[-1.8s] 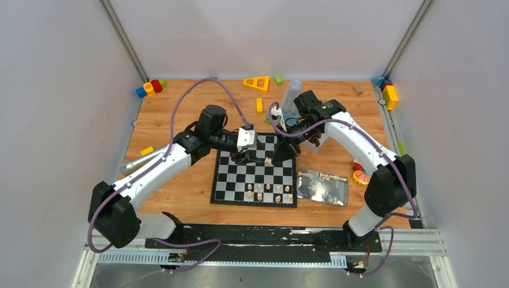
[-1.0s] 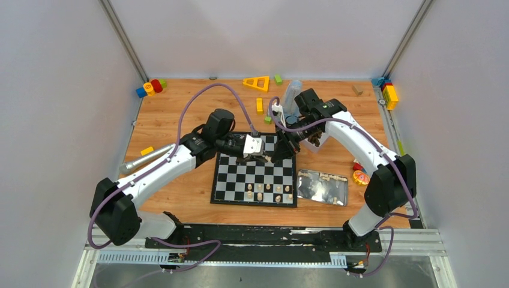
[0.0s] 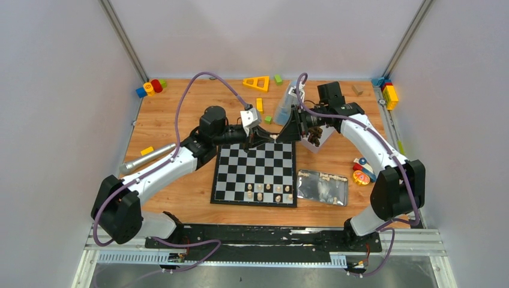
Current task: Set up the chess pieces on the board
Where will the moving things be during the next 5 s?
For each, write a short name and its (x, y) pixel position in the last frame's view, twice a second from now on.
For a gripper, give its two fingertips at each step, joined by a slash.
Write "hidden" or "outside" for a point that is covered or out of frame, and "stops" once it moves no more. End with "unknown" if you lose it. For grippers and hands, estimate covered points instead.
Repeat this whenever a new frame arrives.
light wooden chess piece: (274, 137) (269, 144) (264, 150) hidden hidden hidden hidden hidden hidden hidden (229, 196)
robot's left gripper: (274, 138)/(274, 138) (273, 138)/(274, 140) (238, 124)/(247, 142) (185, 120)/(202, 130) (180, 123)/(198, 132) (170, 125)/(190, 132) (166, 124)/(186, 130) (165, 124)/(186, 129) (164, 124)/(185, 129) (168, 123)/(188, 130) (182, 123)/(198, 133)
robot's right gripper: (276, 140)/(277, 137) (278, 138)/(278, 137) (275, 143)/(275, 142) (264, 181)/(264, 180) (265, 188)/(265, 187) (240, 188)/(239, 187) (236, 190)/(235, 189) (233, 193)/(233, 191) (233, 194)/(231, 190) (234, 192)/(231, 181) (294, 157)/(299, 147)

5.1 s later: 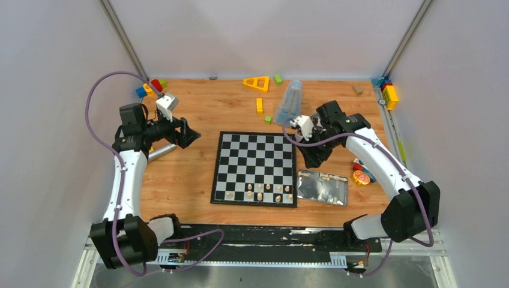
light wooden chess piece: (304, 174) (304, 174) (304, 174) (304, 174) (304, 174) (304, 174) (284, 163) (274, 159) (272, 156) (273, 148) (275, 139)
robot's left gripper: (184, 124)/(200, 134) (186, 123)/(201, 134) (186, 122)/(201, 133) (186, 122)/(201, 133) (187, 122)/(201, 133) (187, 122)/(201, 133) (232, 135)/(235, 153) (268, 145)/(265, 162) (274, 151)/(271, 163) (273, 159)/(273, 159) (272, 142)/(272, 142)
robot's right gripper: (306, 166)/(312, 159) (309, 177)/(313, 173) (306, 176)/(310, 171) (307, 178)/(311, 174) (305, 178)/(308, 173) (307, 178)/(308, 176) (292, 161)/(292, 159) (277, 161)/(277, 160) (277, 162)/(277, 160) (277, 161)/(277, 160) (283, 136)/(285, 131)

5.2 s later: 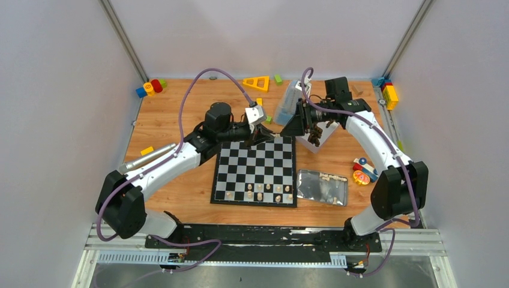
light wooden chess piece: (276, 135) (276, 136) (277, 136) (282, 139) (274, 179) hidden hidden hidden hidden (269, 197) (269, 197)
robot's left gripper: (274, 136)/(274, 136) (277, 138)/(277, 138) (277, 137)/(277, 137) (262, 134)/(268, 153) (207, 121)/(222, 136) (186, 121)/(205, 133) (177, 121)/(198, 132) stops
robot's right gripper: (281, 134)/(283, 130) (280, 135)/(280, 134) (280, 136)/(280, 136) (286, 139)/(287, 138) (278, 178)/(279, 176) (281, 188)/(281, 186) (275, 193)/(275, 191) (272, 195)/(272, 193) stops

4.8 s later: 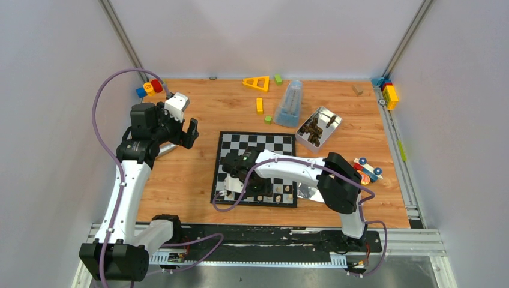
light wooden chess piece: hidden hidden hidden (338, 178) (338, 178) (338, 178) (338, 178) (338, 178) (337, 179) (332, 178) (323, 173)
robot's left gripper: (177, 122)/(198, 133) (177, 122)/(198, 133) (178, 122)/(198, 133) (186, 125)/(204, 136) (195, 127)/(211, 141) (196, 127)/(211, 141) (196, 127)/(211, 141) (196, 127)/(211, 141) (201, 129)/(213, 144) (223, 134)/(229, 150) (270, 140)/(270, 154)
robot's right gripper: (271, 194)/(271, 192) (270, 195)/(270, 193) (269, 200)/(269, 188) (298, 171)/(302, 161) (334, 183)/(340, 178) (338, 179)/(344, 173) (339, 181)/(343, 177) (340, 183)/(343, 180) (340, 184)/(342, 182) (338, 187)/(339, 186) (327, 181)/(328, 180)

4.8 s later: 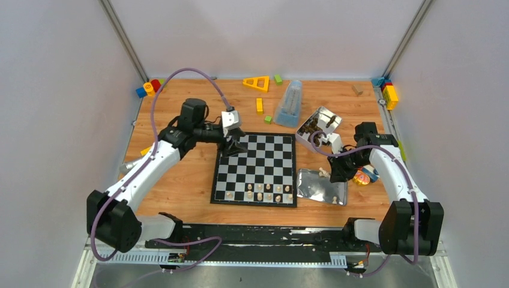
light wooden chess piece: (324, 173) (320, 173) (321, 174) (321, 174) (321, 174) (322, 175) (323, 175) (318, 174) (309, 170) hidden hidden
robot's left gripper: (246, 136)/(248, 151) (301, 151)/(299, 160) (314, 166)/(310, 174) (317, 167)/(312, 176) (320, 167)/(317, 174) (320, 168)/(318, 173) (320, 171)/(319, 173) (318, 172)/(318, 172) (310, 171)/(310, 171) (269, 147)/(269, 147) (221, 174)/(221, 174)
robot's right gripper: (331, 180)/(332, 179) (325, 181)/(326, 180) (326, 183)/(327, 182) (326, 183)/(327, 182) (326, 183)/(327, 182) (327, 183)/(328, 181) (327, 183)/(328, 182) (337, 184)/(338, 183) (336, 189)/(338, 188) stops

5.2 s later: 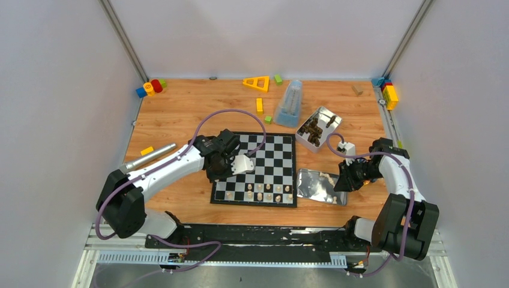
light wooden chess piece: (336, 200) (336, 200) (336, 200) (336, 200) (336, 200) (324, 180) (305, 169) (298, 169) (298, 170) (298, 170) hidden
robot's left gripper: (217, 178)/(217, 178) (221, 182)/(221, 182) (221, 183)/(222, 184) (221, 183)/(222, 184) (221, 179)/(222, 188) (237, 158)/(240, 174) (282, 152)/(279, 167) (295, 160)/(291, 171) (297, 165)/(295, 170) (289, 167)/(289, 167) (244, 177)/(244, 177)
robot's right gripper: (335, 189)/(336, 188) (335, 189)/(336, 188) (335, 189)/(336, 188) (335, 189)/(336, 188) (335, 189)/(336, 188) (328, 183)/(329, 182) (309, 178)/(309, 176) (303, 178)/(303, 176) (303, 177)/(303, 176) (305, 178)/(306, 177) (313, 180)/(314, 178)

